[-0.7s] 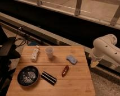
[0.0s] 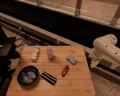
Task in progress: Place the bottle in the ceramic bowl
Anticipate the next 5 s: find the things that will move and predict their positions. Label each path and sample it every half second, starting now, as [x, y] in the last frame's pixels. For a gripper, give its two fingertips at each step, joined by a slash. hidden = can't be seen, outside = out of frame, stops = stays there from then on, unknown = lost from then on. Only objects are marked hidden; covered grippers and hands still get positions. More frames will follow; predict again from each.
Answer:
robot's right gripper: [94, 68]/[90, 57] [94, 68]/[90, 57] [94, 68]/[90, 57] [91, 65]/[89, 58] [89, 63]/[88, 58] [86, 61]/[84, 56] [84, 61]/[82, 54] [84, 63]/[77, 51] [72, 64]/[62, 53] [63, 63]/[53, 53] [63, 61]/[54, 51]

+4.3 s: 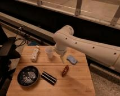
robot's right gripper: [65, 64]/[55, 53] [64, 62]/[55, 52] [62, 60]/[54, 50] [63, 59]/[54, 49] [56, 57]/[46, 48] [44, 55]/[32, 47] [43, 54]/[32, 46] [43, 54]/[32, 46] [42, 54]/[32, 46] [40, 52]/[29, 46] [36, 52]/[23, 48]

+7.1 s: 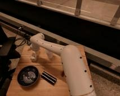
small white bottle: [35, 54] [34, 54] [34, 53] [33, 52] [33, 51] [32, 50] [31, 50] [31, 54] [31, 57] [30, 60] [30, 64]
robot's right gripper: [38, 56]/[29, 52] [39, 56]/[28, 52] [39, 57]/[28, 53] [36, 59]/[27, 56] [33, 58]/[30, 57] [32, 55]/[30, 54] [32, 54]/[29, 53] [33, 58]/[30, 58] [31, 61]/[27, 61] [30, 66]/[26, 66] [30, 69]/[26, 69]

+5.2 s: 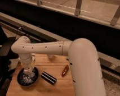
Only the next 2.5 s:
small white bottle: [30, 65] [30, 67] [30, 67] [27, 69] [23, 72] [22, 72]
robot's right gripper: [30, 69]/[27, 69] [31, 71]/[27, 71] [31, 72]/[27, 72] [29, 74]/[24, 74] [29, 76]/[14, 78] [30, 75]/[14, 76]

